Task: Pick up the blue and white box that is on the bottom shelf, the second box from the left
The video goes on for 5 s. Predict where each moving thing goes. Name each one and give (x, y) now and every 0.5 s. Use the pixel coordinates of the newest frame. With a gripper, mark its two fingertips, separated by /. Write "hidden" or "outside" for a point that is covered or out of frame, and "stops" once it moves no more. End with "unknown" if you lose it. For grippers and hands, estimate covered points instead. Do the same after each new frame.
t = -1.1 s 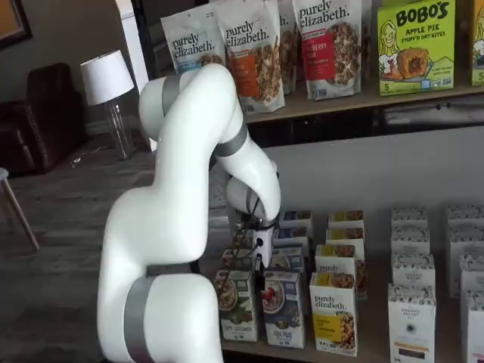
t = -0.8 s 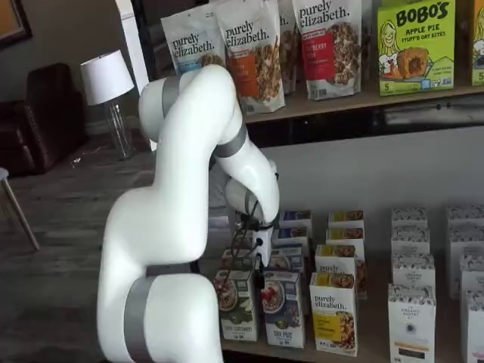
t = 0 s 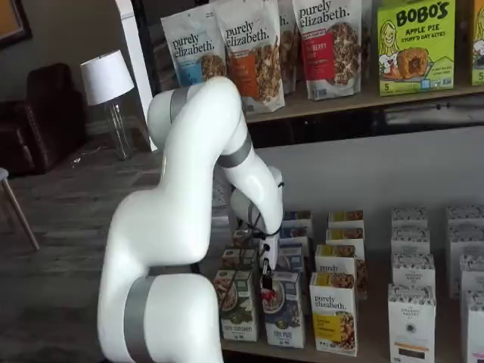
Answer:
blue and white Flax Plus box: (284, 309) (284, 309) (284, 309) (284, 309) (283, 310) (283, 310) (283, 310) (283, 310) (282, 311) (278, 312) (271, 312)
gripper: (267, 286)/(273, 261) (273, 286)/(278, 262) (276, 291)/(280, 267) (276, 296)/(281, 273) (275, 297)/(279, 274) (275, 294)/(279, 277) (275, 294)/(279, 277) (275, 293)/(278, 279) (276, 294)/(278, 281) (272, 295)/(275, 281) (264, 295)/(267, 281)

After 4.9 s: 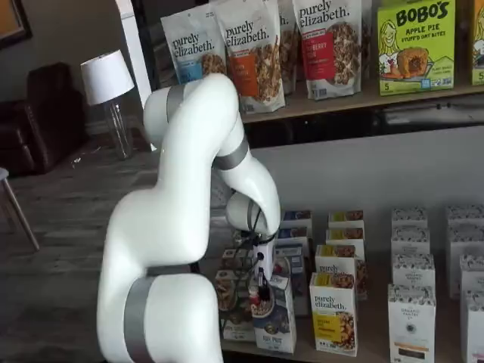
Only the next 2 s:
blue and white Flax Plus box: (272, 312) (264, 312) (256, 312) (250, 305) (246, 299)
gripper: (266, 295)/(269, 281) (256, 295)/(260, 281) (249, 294)/(253, 279) (243, 288)/(248, 273) (239, 279)/(244, 263)

